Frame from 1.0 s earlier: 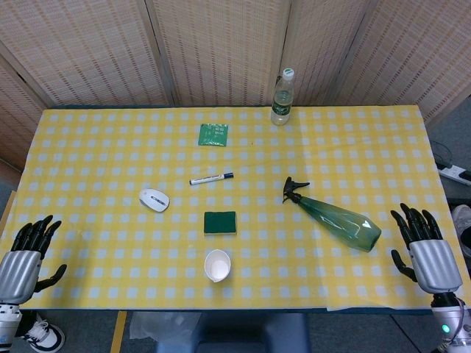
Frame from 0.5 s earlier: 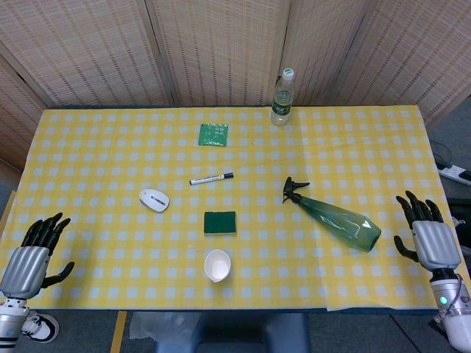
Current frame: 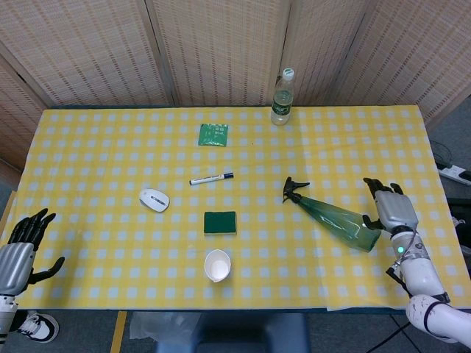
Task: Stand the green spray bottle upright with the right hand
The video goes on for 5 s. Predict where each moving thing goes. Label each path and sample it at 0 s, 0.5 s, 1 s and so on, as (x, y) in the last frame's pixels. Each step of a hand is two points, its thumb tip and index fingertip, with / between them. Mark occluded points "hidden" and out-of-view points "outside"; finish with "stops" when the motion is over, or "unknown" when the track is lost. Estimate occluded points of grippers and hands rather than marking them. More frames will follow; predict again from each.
green spray bottle: (339, 219) (339, 219) (338, 220) (336, 221) (325, 219) (299, 204) (300, 213) (304, 223) (314, 221) (321, 220) (324, 221)
left robot hand: (63, 258)/(54, 215) (55, 258)/(43, 214) (49, 260)/(36, 215) (41, 261)/(25, 216) (41, 262)/(24, 218) (47, 262)/(32, 218) (54, 263)/(41, 218) (59, 265)/(48, 220) stops
right robot hand: (364, 216)/(364, 179) (317, 215)/(313, 179) (307, 218)/(304, 185) (305, 219)/(303, 190) (298, 211)/(297, 194) (288, 198)/(289, 181) (294, 214)/(291, 198) (300, 227)/(297, 212) (320, 225)/(318, 208) (332, 224)/(332, 206) (335, 226)/(338, 207)

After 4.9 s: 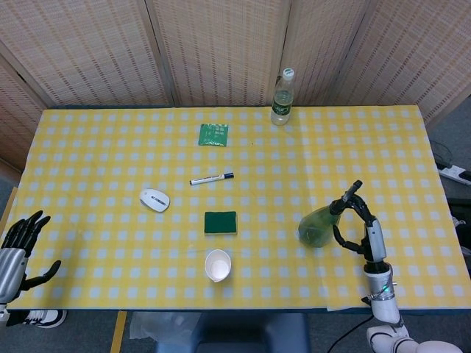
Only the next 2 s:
left robot hand: (60, 262)/(49, 218) (60, 263)/(50, 218) (60, 262)/(50, 218) (60, 262)/(51, 218) (67, 265)/(62, 222)
right robot hand: (334, 226)/(336, 207) (340, 228)/(344, 205) (347, 233)/(351, 205) (371, 248)/(376, 213) (397, 257)/(397, 218)

